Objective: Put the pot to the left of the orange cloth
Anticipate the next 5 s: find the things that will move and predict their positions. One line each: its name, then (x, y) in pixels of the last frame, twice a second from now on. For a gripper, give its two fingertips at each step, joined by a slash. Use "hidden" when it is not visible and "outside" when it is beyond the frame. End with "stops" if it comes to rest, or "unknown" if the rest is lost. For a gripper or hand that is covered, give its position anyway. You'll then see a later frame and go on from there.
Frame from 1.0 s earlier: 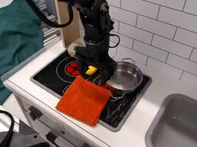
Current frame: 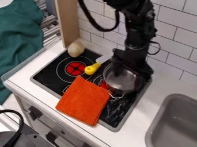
silver metal pot: (123, 78) (123, 78) (123, 78) (123, 78) (122, 78) (115, 68) (79, 60) (62, 64) (46, 68) (40, 73) (40, 75)
black robot gripper: (116, 76)/(137, 88) (124, 77)/(143, 90) (121, 86)/(139, 98) (123, 89)/(135, 97) (127, 91)/(131, 94) (126, 81)/(130, 84) (93, 69)/(97, 72) (75, 73)/(78, 76) (56, 78)/(60, 81) (48, 80)/(54, 84) (42, 75)/(58, 85)

